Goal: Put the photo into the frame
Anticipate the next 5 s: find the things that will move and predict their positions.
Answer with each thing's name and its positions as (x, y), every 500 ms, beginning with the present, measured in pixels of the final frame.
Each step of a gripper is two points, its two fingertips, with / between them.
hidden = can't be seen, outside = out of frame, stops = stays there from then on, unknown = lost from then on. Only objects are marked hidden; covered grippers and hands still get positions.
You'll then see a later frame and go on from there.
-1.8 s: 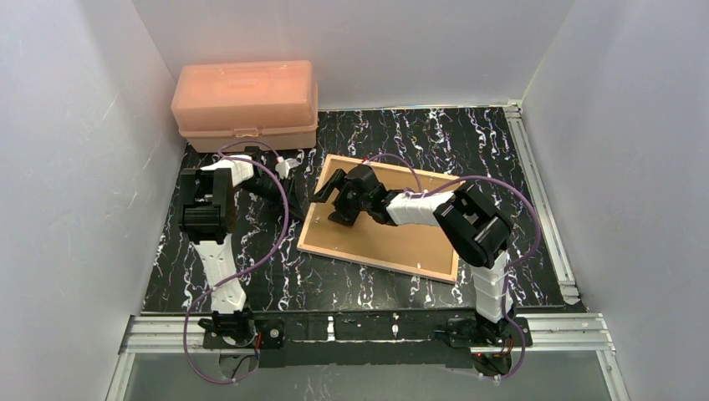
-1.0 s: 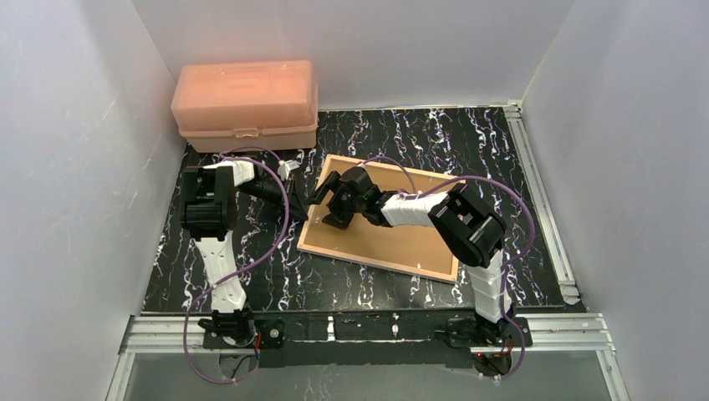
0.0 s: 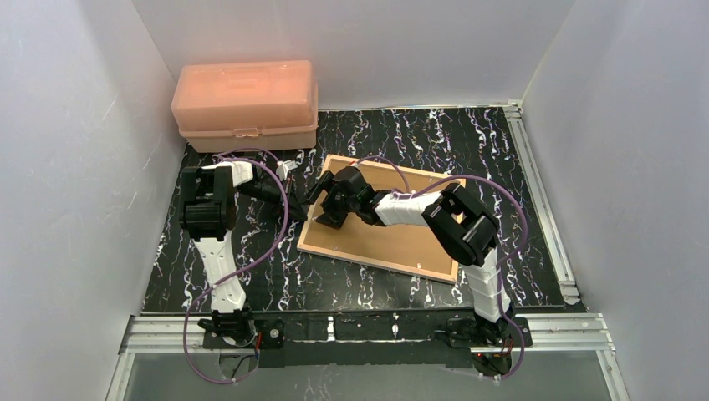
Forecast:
white picture frame: (385, 214) (385, 214) (385, 214) (385, 214) (385, 214) (385, 214) (385, 214) (392, 216) (401, 219) (385, 212) (372, 208)
robot's left gripper: (307, 220)/(307, 220) (307, 220)/(307, 220) (302, 219)/(304, 218) (274, 204)/(280, 202) (260, 203)/(269, 201) (260, 204)/(269, 203) (259, 204)/(270, 202) (250, 199)/(272, 198) (241, 171)/(266, 177) (263, 195)/(276, 231) (296, 193)/(293, 228)
robot's right gripper: (300, 201)/(317, 218) (298, 200)/(316, 217) (296, 197)/(319, 207) (338, 256)/(352, 242) (358, 263)/(368, 248) (363, 267)/(373, 253) (365, 269)/(374, 256) (368, 262)/(369, 259) (364, 255)/(365, 254) (336, 227)/(336, 226) (332, 217)/(332, 216)

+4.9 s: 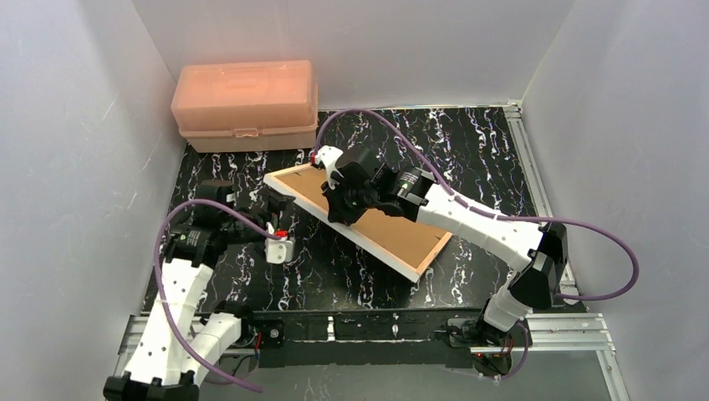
white picture frame: (371, 206) (374, 218) (374, 218) (374, 218) (374, 218) (374, 218) (367, 215) (363, 214) (362, 214) (358, 211) (352, 208)
robot's left gripper: (294, 199)/(291, 235) (302, 184)/(296, 207) (291, 206)/(287, 236) (291, 209)/(287, 242) (293, 212)/(288, 246) (295, 213)/(290, 246) (303, 227)/(295, 258) (312, 203)/(306, 227) (311, 211)/(310, 215) (310, 206)/(309, 211) (307, 208)/(306, 212)
robot's right gripper: (331, 217)/(332, 216) (328, 203)/(328, 203) (344, 240)/(352, 232) (338, 274)/(348, 262) (339, 273)/(348, 262) (343, 268)/(346, 264) (338, 256)/(341, 252) (334, 250)/(338, 246) (331, 248)/(342, 235) (328, 257)/(347, 226) (342, 242)/(351, 222)

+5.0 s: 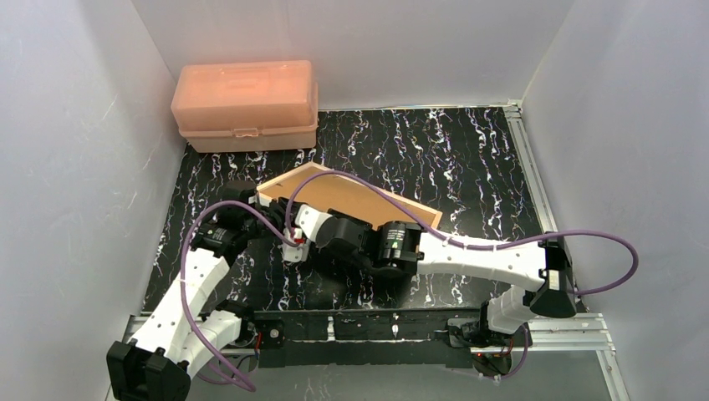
white picture frame: (351, 208) (345, 208) (342, 208) (340, 210) (339, 210) (340, 204) (349, 191) (368, 175) (387, 159) (371, 190) (364, 218)
robot's left gripper: (307, 207)/(306, 212) (303, 202)/(302, 208) (301, 200)/(301, 205) (303, 205)/(303, 210) (302, 206)/(302, 211) (295, 175)/(299, 212) (276, 167)/(290, 205) (263, 150)/(287, 180) (269, 152)/(293, 180) (272, 153)/(296, 178) (274, 167)/(296, 190)
robot's right gripper: (343, 240)/(350, 224) (340, 232)/(346, 218) (339, 226)/(345, 215) (349, 241)/(358, 217) (354, 230)/(357, 221) (352, 224)/(355, 214) (348, 200)/(354, 191) (372, 163)/(379, 158) (393, 140)/(401, 139) (411, 160)/(419, 161) (405, 218)/(412, 220)

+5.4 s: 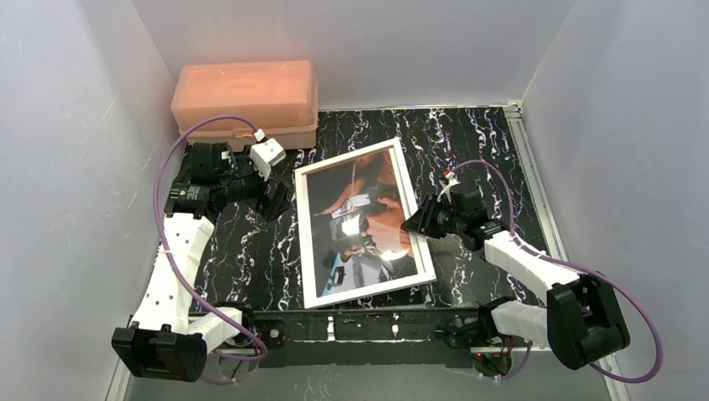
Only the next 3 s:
robot's left gripper: (271, 181)/(293, 203) (262, 186)/(287, 204) (242, 207)/(269, 209) (242, 203)/(268, 200) (248, 208)/(274, 207) (250, 201)/(276, 201) (249, 202)/(276, 201)
robot's right gripper: (405, 225)/(412, 227) (410, 219)/(435, 223) (458, 199)/(489, 206) (477, 198)/(507, 207) (472, 198)/(502, 205) stops

